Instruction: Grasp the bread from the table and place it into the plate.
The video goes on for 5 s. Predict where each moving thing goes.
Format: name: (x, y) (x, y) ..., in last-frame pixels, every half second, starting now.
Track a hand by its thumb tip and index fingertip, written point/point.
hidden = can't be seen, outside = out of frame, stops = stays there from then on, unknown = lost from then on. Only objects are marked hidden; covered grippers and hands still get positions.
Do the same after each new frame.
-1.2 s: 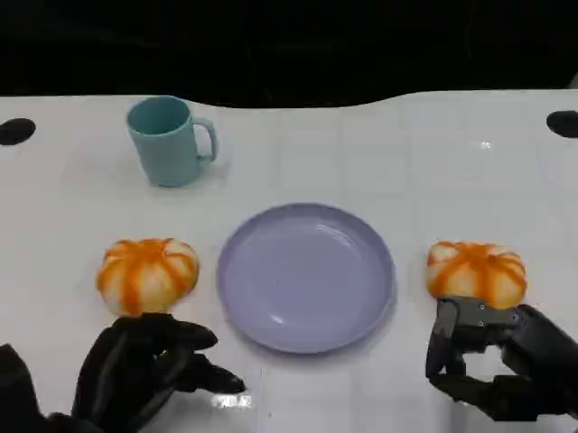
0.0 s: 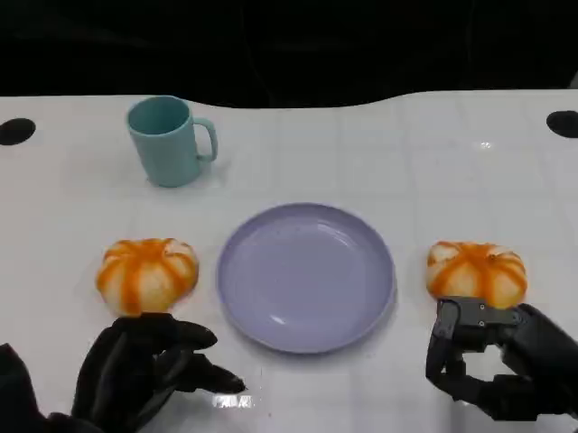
orange striped bread: (476, 281) (476, 281) (476, 281) (476, 281) (476, 281) (476, 281) (476, 281) (473, 279) (480, 264) (487, 239) (458, 208)
right robot hand: (433, 378)/(431, 374) (435, 359)/(415, 334) (445, 350)/(409, 293) (457, 351)/(414, 278) (470, 352)/(420, 263) (476, 343)/(422, 253) (480, 341)/(425, 260) (475, 333)/(423, 262) (471, 309)/(434, 264) (466, 279)/(450, 266) (435, 249)/(432, 244)

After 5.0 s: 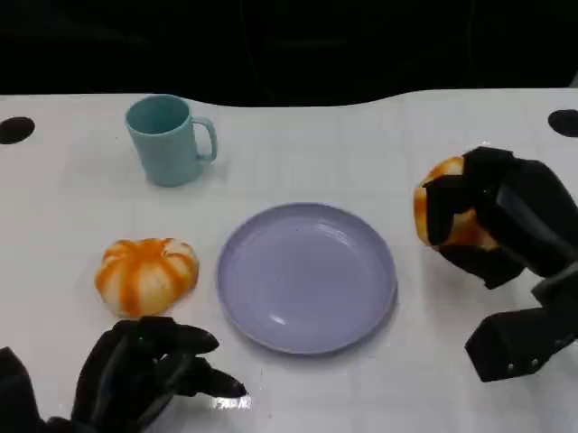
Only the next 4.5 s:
orange striped bread: (463, 207) (387, 224) (337, 246) (303, 273) (286, 279) (275, 282) stops
right robot hand: (439, 248)/(436, 243) (375, 268)/(373, 265) (332, 287)/(317, 271) (309, 312)/(266, 269) (331, 318)/(282, 244) (367, 327)/(318, 233) (414, 350)/(384, 298) (442, 370)/(431, 360) (440, 376)/(438, 374) (436, 373)/(435, 372)

